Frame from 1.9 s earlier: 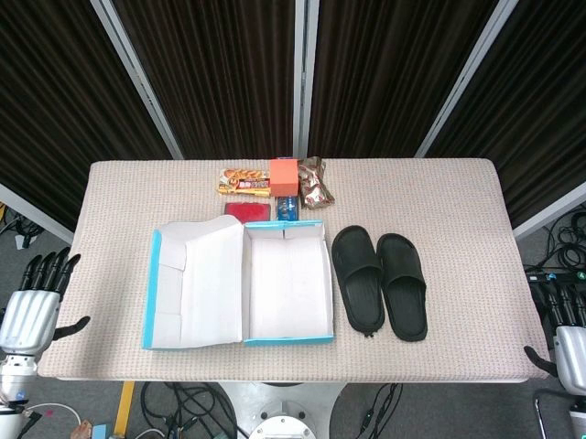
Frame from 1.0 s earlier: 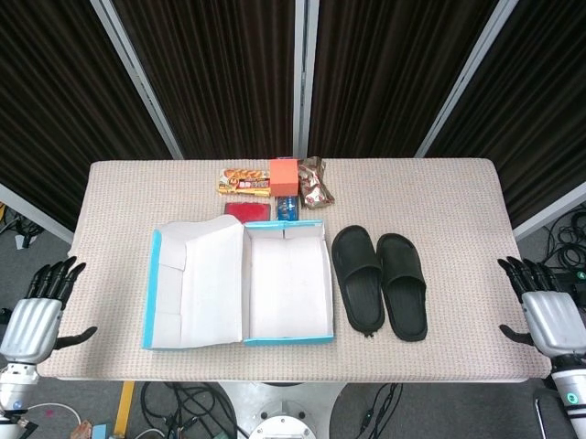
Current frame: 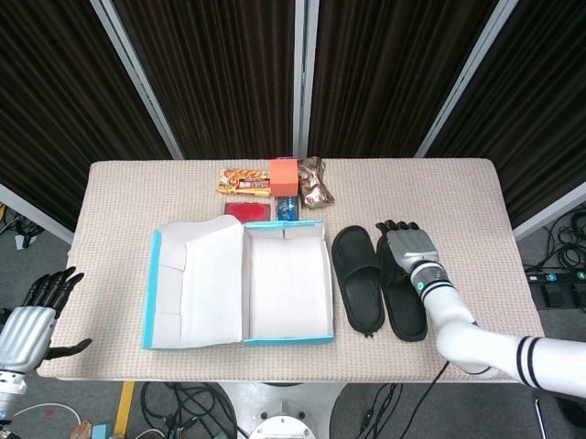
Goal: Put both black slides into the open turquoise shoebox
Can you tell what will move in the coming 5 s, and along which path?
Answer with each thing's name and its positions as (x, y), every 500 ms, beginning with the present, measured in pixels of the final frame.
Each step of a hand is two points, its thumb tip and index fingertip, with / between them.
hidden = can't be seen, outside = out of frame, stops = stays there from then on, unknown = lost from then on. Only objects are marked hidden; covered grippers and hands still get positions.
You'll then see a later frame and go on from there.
black slide sandal: (358, 279) (358, 279) (358, 279) (358, 279) (358, 279) (357, 281) (360, 279) (378, 265) (398, 249) (381, 247) (329, 260)
left robot hand: (91, 341)/(82, 274) (85, 341)/(76, 275) (81, 343)/(71, 276) (77, 343)/(67, 277) (73, 344)/(64, 277) (73, 344)/(64, 278) (75, 346)/(67, 279) (83, 347)/(77, 280) (94, 346)/(91, 279) (96, 345)/(93, 278) (89, 344)/(84, 277)
right robot hand: (396, 278)/(377, 225) (377, 272)/(363, 225) (369, 270)/(357, 226) (365, 269)/(354, 229) (363, 268)/(353, 232) (362, 269)/(353, 236) (366, 266)/(357, 233) (388, 255)/(378, 217) (416, 245)/(407, 200) (405, 245)/(394, 195) (355, 259)/(338, 209)

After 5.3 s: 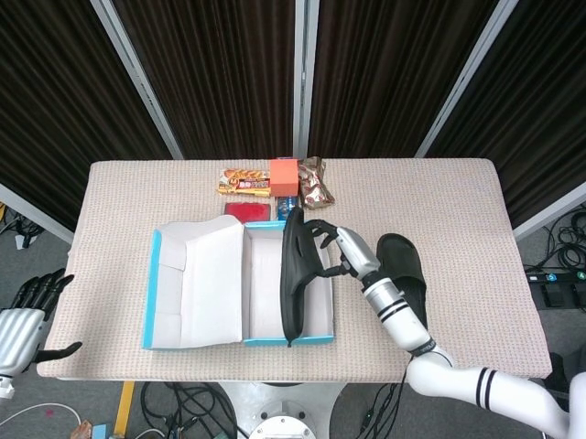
black slide sandal: (299, 272) (267, 273) (261, 274) (263, 275) (267, 273) (269, 276) (270, 283) stops
left robot hand: (81, 344)/(73, 276) (71, 342)/(61, 275) (68, 342)/(57, 275) (68, 343)/(55, 276) (67, 343)/(54, 276) (66, 342)/(51, 275) (65, 342)/(51, 274) (67, 342)/(53, 275) (72, 342)/(59, 276) (79, 343)/(68, 275) (83, 344)/(73, 276)
right robot hand: (321, 273)/(305, 225) (290, 275)/(277, 229) (283, 274)/(269, 228) (284, 275)/(271, 231) (287, 275)/(274, 232) (289, 275)/(275, 235) (293, 278)/(280, 240) (295, 283)/(282, 237) (311, 281)/(297, 221) (400, 271)/(378, 208) (433, 284)/(414, 227)

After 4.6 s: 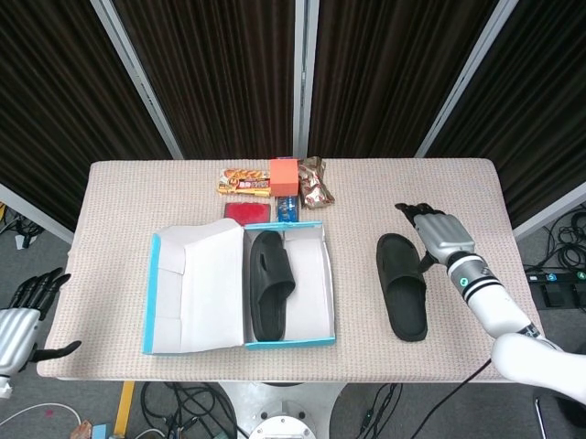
black slide sandal: (402, 286) (402, 286) (402, 286) (402, 286) (402, 286) (402, 286) (402, 286) (401, 286) (401, 282) (403, 271) (394, 244)
left robot hand: (80, 343)/(70, 275) (83, 344)/(74, 276) (83, 347)/(75, 279) (81, 348)/(73, 280) (78, 349)/(69, 281) (74, 350)/(64, 283) (72, 351)/(61, 284) (72, 351)/(61, 284) (76, 351)/(65, 284) (81, 350)/(72, 283) (84, 348)/(76, 280)
right robot hand: (420, 269)/(396, 206) (437, 288)/(418, 232) (428, 284)/(407, 231) (414, 279)/(394, 231) (404, 275)/(385, 232) (401, 274)/(384, 235) (400, 274)/(386, 239) (400, 274)/(387, 240) (404, 271)/(391, 236) (415, 265)/(400, 222) (418, 249)/(400, 193)

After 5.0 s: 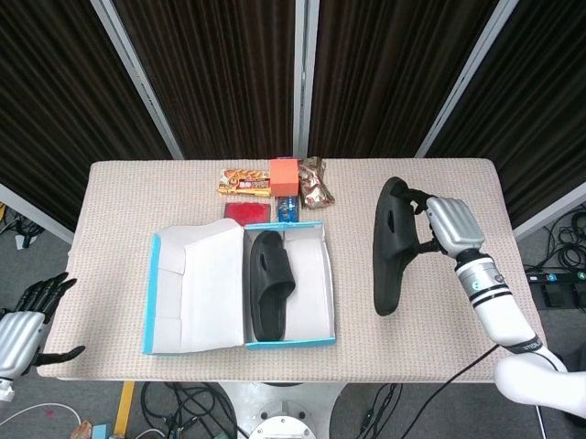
black slide sandal: (394, 244) (343, 248) (312, 262) (306, 278) (311, 279) (311, 286) stops
left robot hand: (84, 348)/(76, 280) (80, 344)/(71, 277) (77, 342)/(65, 275) (76, 342)/(63, 275) (76, 342)/(64, 275) (75, 343)/(63, 276) (77, 343)/(64, 276) (78, 343)/(66, 276) (78, 343)/(64, 276) (76, 343)/(63, 276) (80, 340)/(67, 272)
right robot hand: (418, 249)/(400, 193) (366, 254)/(350, 200) (335, 262)/(317, 213) (328, 273)/(308, 228) (331, 275)/(310, 231) (331, 280)/(311, 238) (333, 283)/(311, 229) (331, 285)/(298, 234) (327, 287)/(285, 244) (325, 286)/(278, 246) (362, 277)/(335, 225)

